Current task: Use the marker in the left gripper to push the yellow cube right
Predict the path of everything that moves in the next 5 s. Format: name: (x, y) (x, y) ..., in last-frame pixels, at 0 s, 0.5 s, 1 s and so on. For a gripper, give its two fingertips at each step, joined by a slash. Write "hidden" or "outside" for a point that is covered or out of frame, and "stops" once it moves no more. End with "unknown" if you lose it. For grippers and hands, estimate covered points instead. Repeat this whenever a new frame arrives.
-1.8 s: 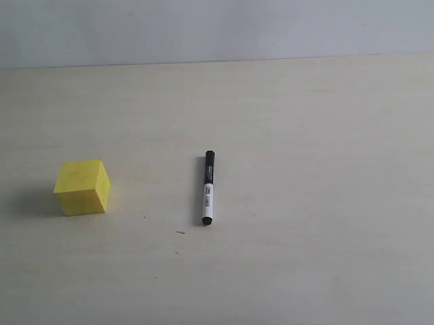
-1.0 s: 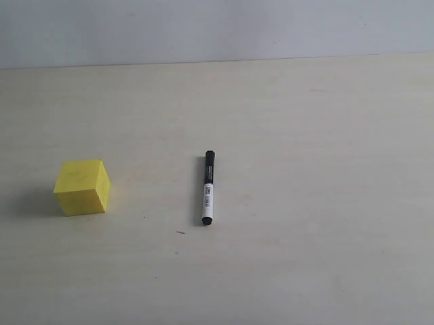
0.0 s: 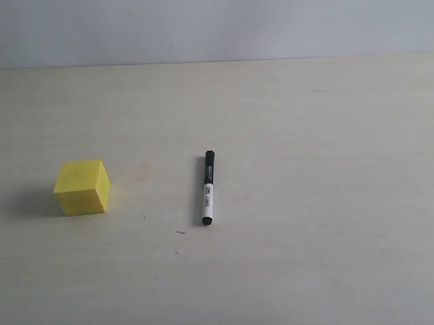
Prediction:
black and white marker: (209, 188) (209, 188) (209, 188) (209, 188) (209, 188) (209, 188) (209, 188) (207, 184) (148, 143) hidden (3, 189)
robot's left gripper: outside (78, 144)/(79, 144) (202, 172)/(204, 173) (198, 195)/(219, 201) (199, 202)/(220, 208) (200, 202)/(220, 207) (200, 203)/(221, 207) (201, 208)/(221, 212) (151, 161)/(165, 166) outside outside

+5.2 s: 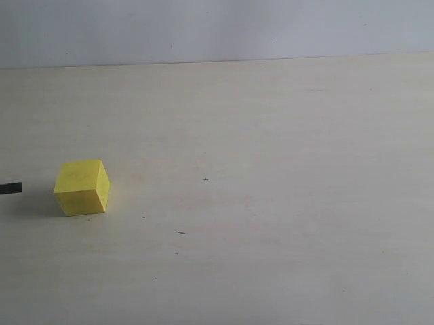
black and white marker: (3, 189) (5, 196) (24, 194) (43, 192) (64, 190) (95, 182) (100, 181) (88, 184) (83, 184) (82, 183) (81, 181)
yellow cube: (82, 188) (82, 188) (99, 186) (115, 184) (135, 183) (167, 182) (180, 182) (180, 182) (185, 182) (193, 182) (201, 183)
robot's left gripper: outside outside outside (18, 183)/(14, 196) (56, 189)/(53, 201) (64, 173)/(62, 185) (79, 181)/(77, 193) (73, 181)/(71, 193) (111, 179)/(108, 192) (79, 190)/(77, 202) (56, 184)/(54, 196)

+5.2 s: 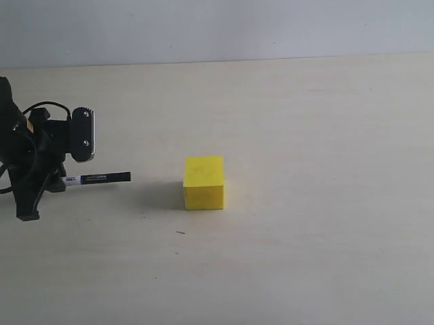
black and white marker: (80, 180) (151, 186) (147, 181) (166, 189) (192, 190) (204, 193) (200, 192) (211, 190) (218, 190) (226, 185) (229, 180)
yellow cube: (204, 183) (223, 183) (237, 184) (256, 185) (270, 184) (283, 184) (296, 182) (308, 181) (314, 181) stops
robot's left gripper: (63, 179)/(61, 191) (137, 181)/(135, 193) (146, 184)/(144, 196) (141, 188)/(140, 201) (170, 179)/(170, 191) (196, 190)/(195, 203) (210, 178)/(210, 191) (226, 194)/(225, 207) (215, 182)/(215, 194) (221, 183)/(222, 195) (212, 183)/(214, 195)

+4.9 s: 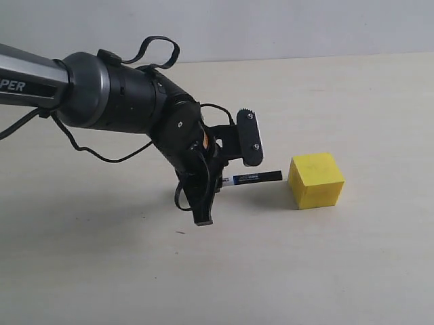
black and white marker: (232, 181) (218, 175) (205, 168) (189, 159) (172, 148) (162, 142) (165, 142) (172, 140) (182, 170) (193, 167) (197, 168)
robot's left gripper: (215, 182)/(216, 194) (203, 181)/(205, 194) (182, 172)/(185, 185) (154, 162)/(166, 168) (149, 164)/(162, 166) (151, 163)/(164, 164) (150, 168)/(164, 168) (168, 167)/(182, 165) (178, 199)/(191, 198) (191, 194)/(204, 192) (198, 195)/(211, 193)

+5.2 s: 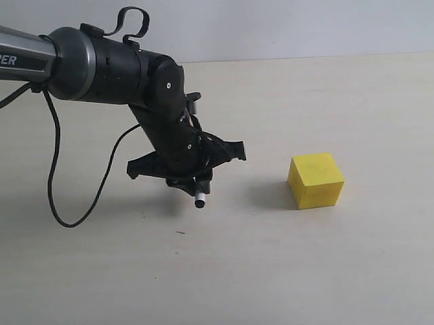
black and white marker: (198, 168) (198, 176) (197, 179) stops
robot's left gripper: (196, 194)/(209, 192) (192, 203)/(205, 202) (193, 203)/(206, 201) (190, 204)/(210, 201) (189, 195)/(215, 191) (198, 155)/(199, 155) (144, 96)/(144, 96) outside outside outside outside

